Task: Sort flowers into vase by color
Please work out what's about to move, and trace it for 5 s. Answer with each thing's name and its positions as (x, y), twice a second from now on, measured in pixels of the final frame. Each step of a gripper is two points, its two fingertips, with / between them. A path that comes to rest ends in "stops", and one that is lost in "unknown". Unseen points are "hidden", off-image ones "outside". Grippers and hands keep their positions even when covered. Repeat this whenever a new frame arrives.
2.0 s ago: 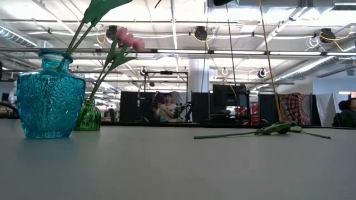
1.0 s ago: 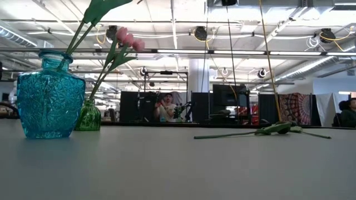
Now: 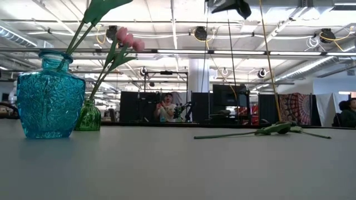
tulip with long green stem and leaf: (87, 3) (60, 11) (64, 13) (68, 15) (66, 12) (72, 13) (80, 18) (75, 17) (75, 17) (75, 25) (74, 31)
robot's left gripper: outside outside outside (83, 6)/(83, 5) outside outside outside outside outside (90, 1)/outside (75, 1)/outside
robot's right gripper: (206, 2)/(212, 12) (205, 16)/(212, 24) stops

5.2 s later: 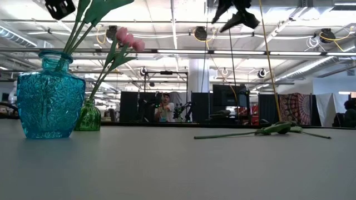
dark purple tulip: (299, 130) (299, 130) (299, 130) (299, 130) (299, 130) (298, 130) (296, 130) (294, 130) (295, 130) (299, 130) (300, 119)
robot's right gripper: (213, 24)/(220, 32) (246, 42)/(257, 46) (275, 67)/(287, 66) (289, 106)/(303, 103) (289, 115)/(302, 113) (291, 116)/(304, 115) (298, 128)/(312, 128) (289, 131)/(303, 132) (287, 131)/(299, 133) (294, 133)/(296, 134) (307, 129)/(307, 129)

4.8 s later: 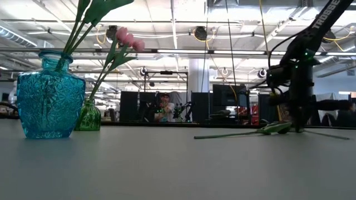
dark purple tulip: (304, 131) (295, 102) (284, 67) (253, 21) (216, 4) (193, 7) (187, 5) (187, 4) (190, 4) (190, 3) (186, 3)
robot's right gripper: (300, 132)/(300, 132) (308, 117)/(308, 117) (280, 70)/(280, 70) (255, 15)/(255, 15) outside outside outside outside outside outside outside

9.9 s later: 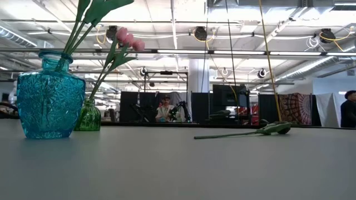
dark purple tulip: hidden hidden hidden (1, 20) (1, 16) (1, 15) (1, 15) (1, 15) (1, 15) (1, 28) (1, 38)

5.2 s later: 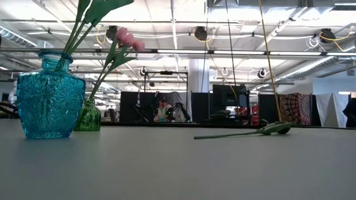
robot's right gripper: outside outside outside outside outside outside outside/(219, 9) (249, 35)/(269, 36) (247, 70)/(266, 67) (267, 81)/(286, 77) (276, 94)/(290, 98)

